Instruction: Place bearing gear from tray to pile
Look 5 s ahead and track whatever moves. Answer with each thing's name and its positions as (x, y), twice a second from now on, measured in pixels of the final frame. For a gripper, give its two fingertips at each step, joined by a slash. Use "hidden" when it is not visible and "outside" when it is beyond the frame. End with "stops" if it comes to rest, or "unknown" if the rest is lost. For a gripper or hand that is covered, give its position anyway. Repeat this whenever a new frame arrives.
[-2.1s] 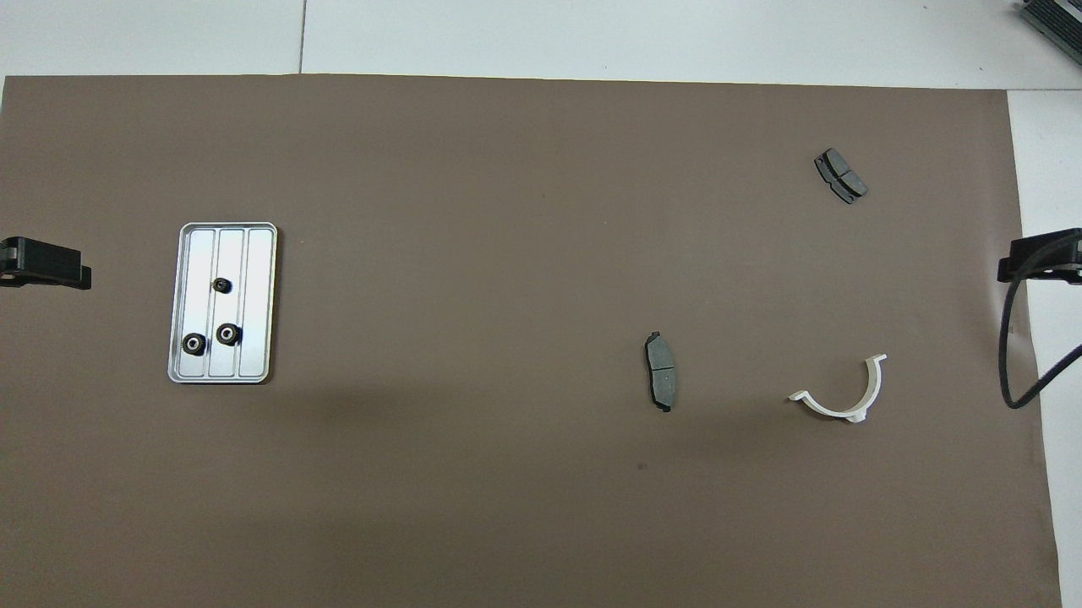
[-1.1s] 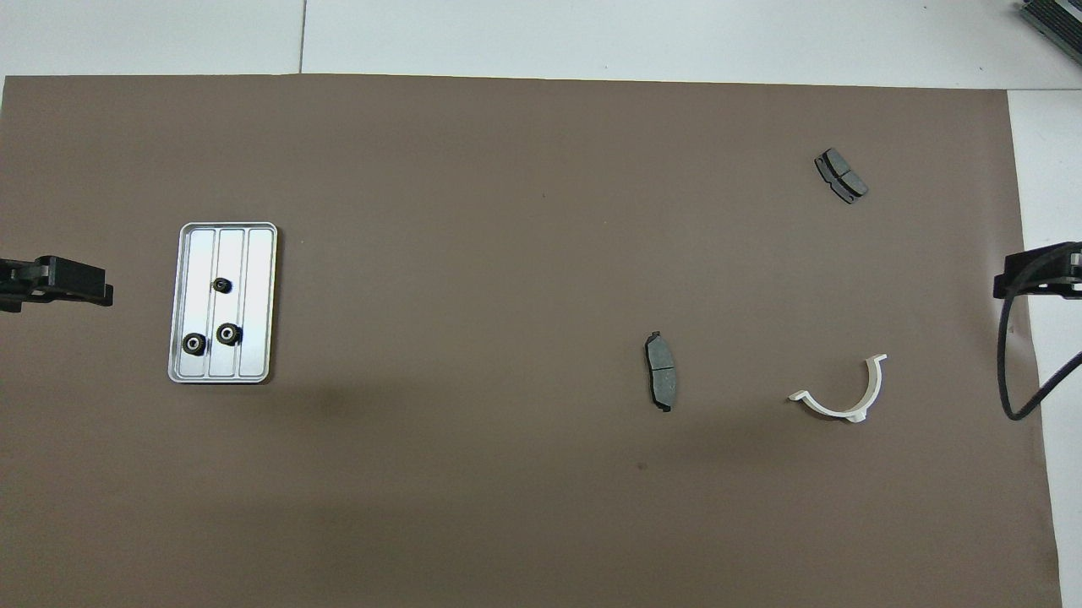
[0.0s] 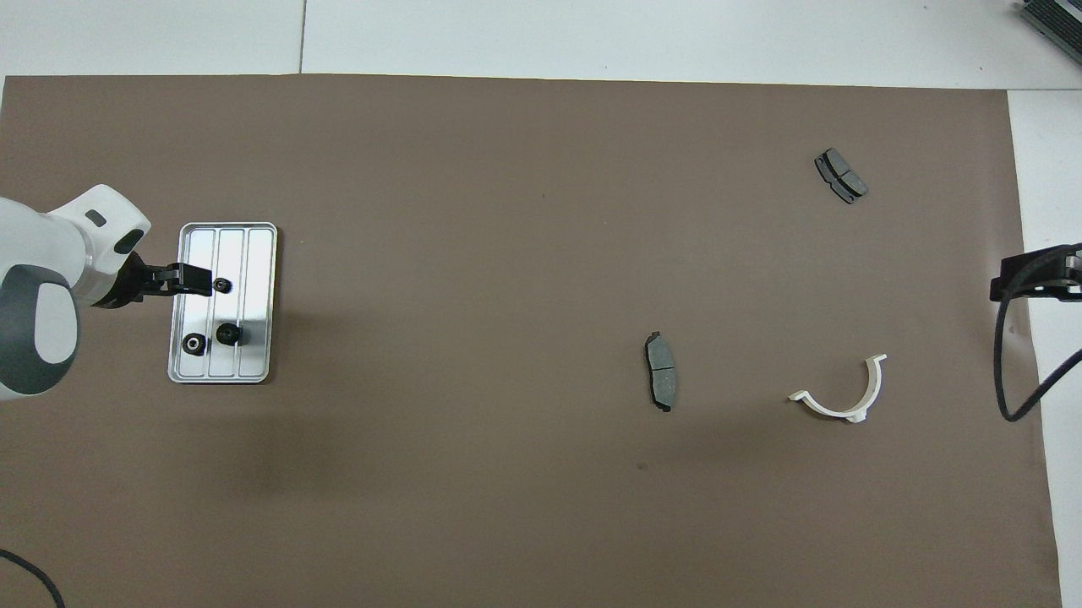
small black bearing gear: (221, 284) hidden (221, 284) (221, 284) (221, 284) (221, 284) (223, 281) (243, 243) (429, 265) (559, 321) (545, 326)
left gripper: (208, 289)/(169, 292) (237, 291)/(204, 292) (238, 290)/(209, 290) (235, 289)/(212, 289) (233, 288)/(213, 288) (232, 287)/(215, 287) (233, 284)/(216, 284) (253, 245)/(234, 245) (440, 262)/(421, 269) (568, 316)/(549, 323) (516, 276)/(488, 285)
right gripper: (992, 294)/(1065, 297) (992, 294)/(1065, 297) (992, 294)/(1065, 297) (992, 294)/(1065, 297) (992, 294)/(1065, 297) (992, 294)/(1065, 297) (992, 294)/(1065, 297) (992, 294)/(1065, 297) (994, 289)/(1067, 292) (987, 274)/(1059, 281) (913, 231)/(994, 246)

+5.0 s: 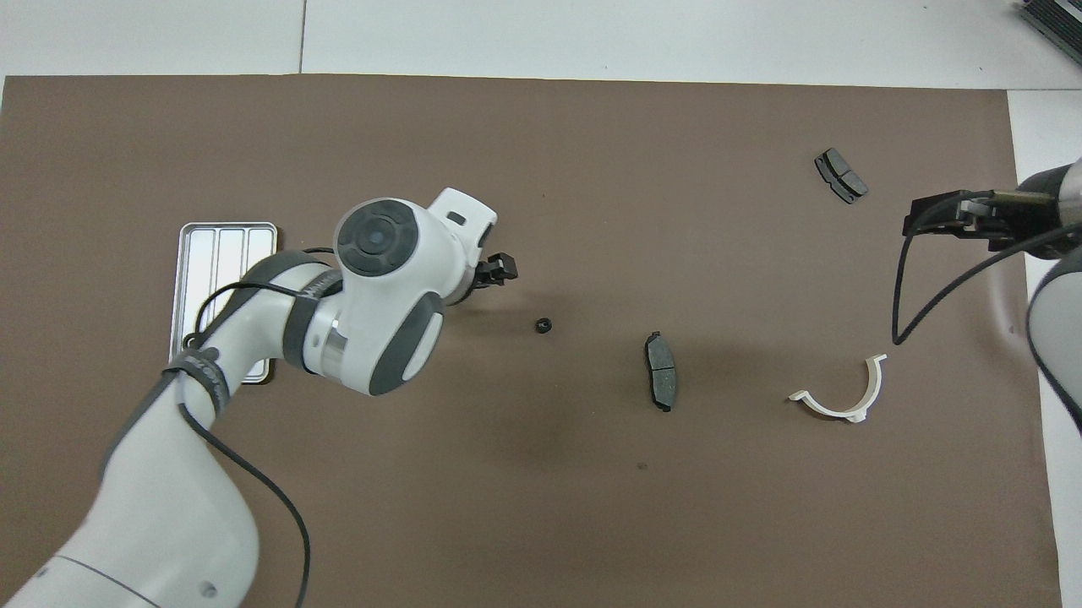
black bearing gear with metal centre: hidden (228, 334) (228, 334) (228, 334) (228, 334) (228, 334) (228, 329) (267, 312) (425, 304) (533, 338) (544, 356)
left gripper: (512, 274)/(484, 282) (306, 240)/(267, 241) (253, 283)/(215, 282) (250, 325)/(214, 324) (251, 333)/(216, 333) (248, 334)/(216, 333) (241, 331)/(216, 329) (280, 314)/(255, 312) (437, 302)/(413, 308) (545, 334)/(521, 343) (551, 328)/(526, 340)
right gripper: (908, 228)/(989, 243) (718, 218)/(789, 238) (585, 263)/(642, 282) (517, 311)/(560, 324) (525, 321)/(559, 331) (532, 323)/(555, 330) (537, 320)/(554, 327) (601, 296)/(618, 303) (817, 239)/(834, 244) (882, 243)/(899, 246) (846, 241)/(863, 242)

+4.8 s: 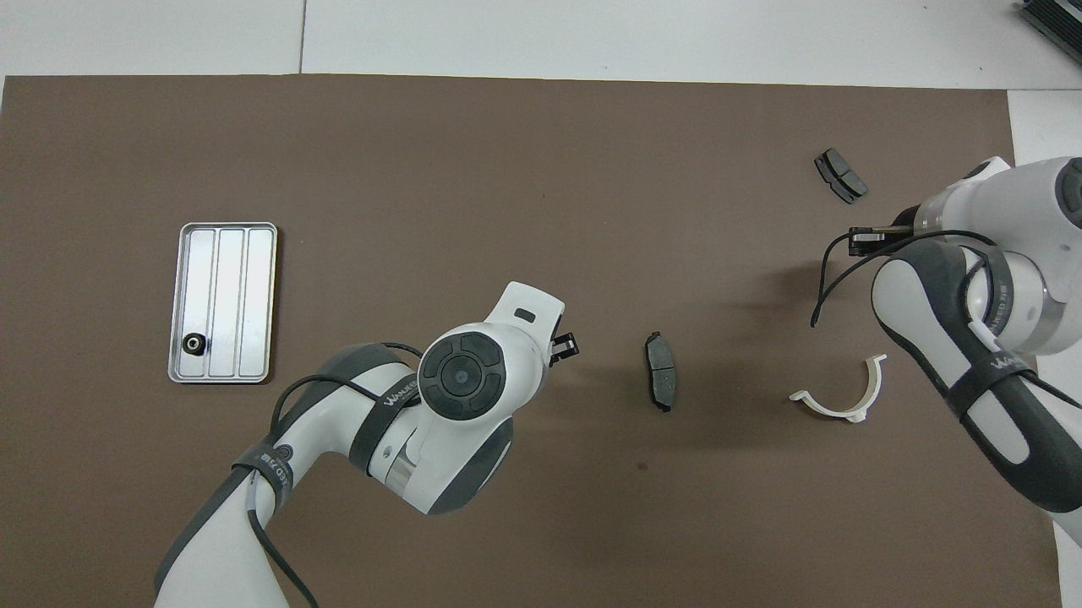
black bearing gear with metal centre: (558, 353) (529, 358) (529, 358) (529, 358) (529, 358) hidden hidden hidden hidden hidden hidden
black bearing gear with metal centre: (194, 343) (194, 343) hidden (194, 343) (194, 343) (194, 343) (194, 343) (194, 341) (194, 334) (217, 307) (348, 292)
left gripper: (570, 348)/(548, 358) (478, 295)/(447, 306) (308, 261)/(271, 264) (225, 317)/(186, 316) (227, 346)/(185, 344) (220, 351)/(183, 348) (213, 345)/(183, 343) (209, 341)/(183, 339) (206, 334)/(182, 332) (229, 307)/(205, 306) (360, 290)/(336, 295)
right gripper: (864, 247)/(881, 248) (817, 229)/(836, 232) (775, 213)/(803, 220) (678, 225)/(721, 237) (533, 310)/(577, 324) (503, 354)/(544, 369) (503, 364)/(540, 377) (510, 362)/(539, 374) (516, 354)/(539, 364) (539, 339)/(562, 348) (677, 290)/(701, 298)

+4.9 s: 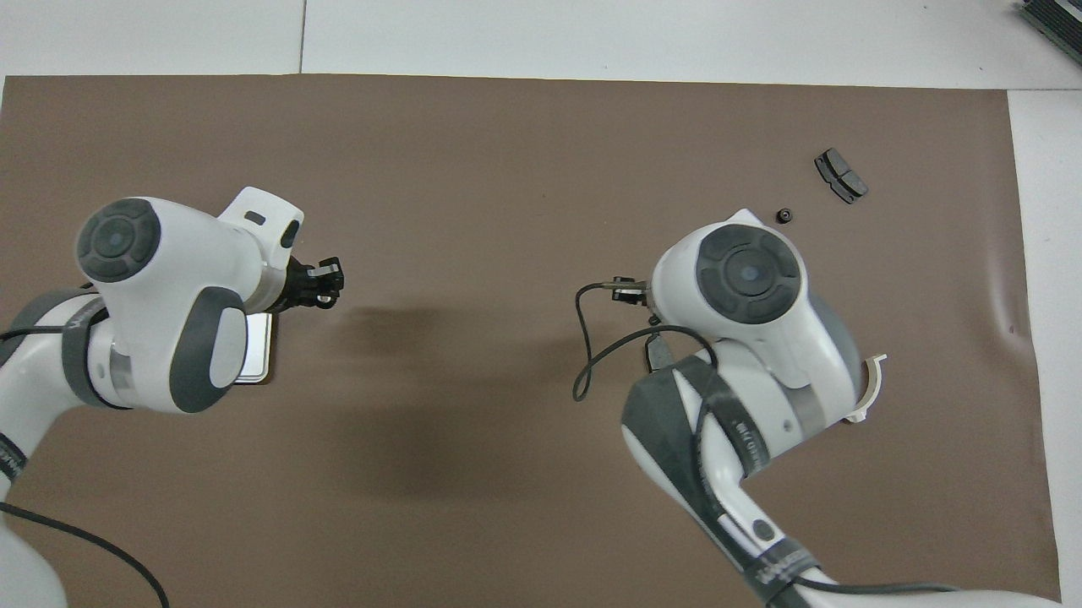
black bearing gear with metal centre: (328, 289) (424, 306) (486, 326) (512, 339) (512, 339) (512, 339) (512, 339) hidden hidden hidden hidden
left gripper: (340, 287)/(316, 291) (435, 303)/(412, 310) (506, 312)/(479, 323) (512, 277)/(475, 289) (316, 208)/(267, 211) (250, 217)/(185, 227) (175, 236)/(89, 252) (166, 268)/(75, 276) (162, 272)/(72, 278) (161, 255)/(70, 262) (131, 253)/(39, 265)
right gripper: (646, 296)/(670, 304) (797, 269)/(820, 275) (840, 267)/(866, 270) (825, 268)/(862, 272) (747, 243)/(801, 253) (656, 266)/(713, 280) (503, 329)/(547, 346) (494, 338)/(529, 350) (505, 332)/(529, 342) (524, 311)/(548, 321) (718, 259)/(741, 266)

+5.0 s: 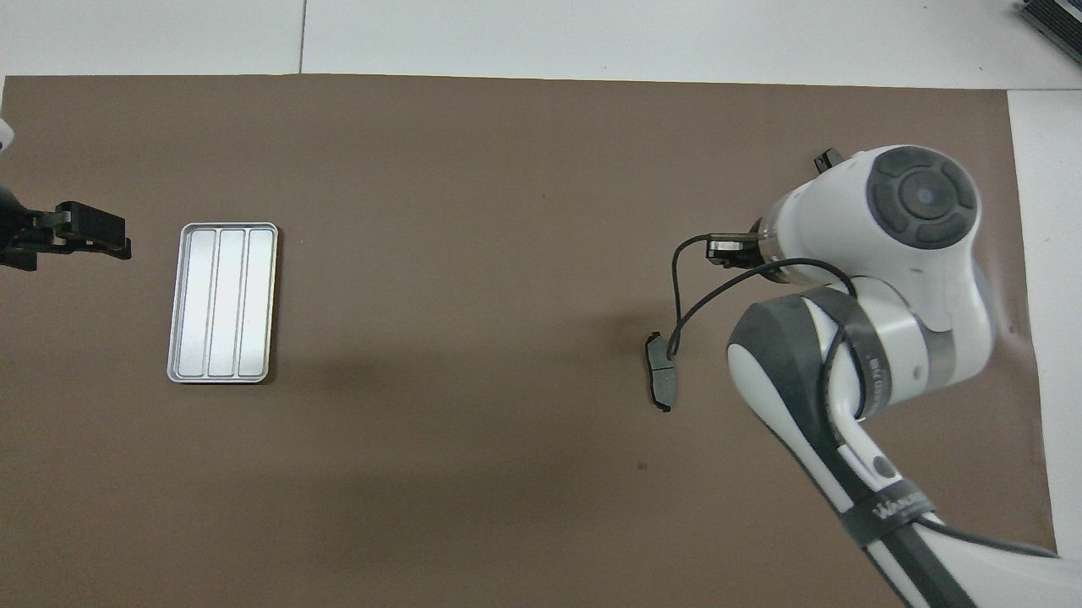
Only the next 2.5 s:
right gripper: (732, 255)/(756, 262) (804, 284)/(827, 289) (788, 284)/(817, 289) (807, 252)/(854, 262) (876, 239)/(944, 259) (949, 262)/(1033, 281)

